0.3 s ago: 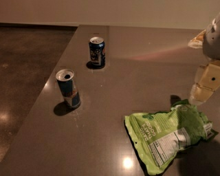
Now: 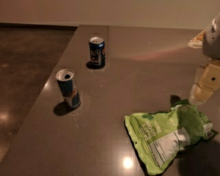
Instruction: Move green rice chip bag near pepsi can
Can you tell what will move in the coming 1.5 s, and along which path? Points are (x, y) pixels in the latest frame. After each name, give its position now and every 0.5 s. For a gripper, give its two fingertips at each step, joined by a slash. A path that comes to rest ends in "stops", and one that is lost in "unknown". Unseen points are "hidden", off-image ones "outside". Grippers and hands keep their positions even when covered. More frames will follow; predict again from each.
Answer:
robot gripper: (195, 102)/(190, 45) (176, 104)/(171, 48) (155, 107)/(150, 53) (140, 110)/(135, 57)

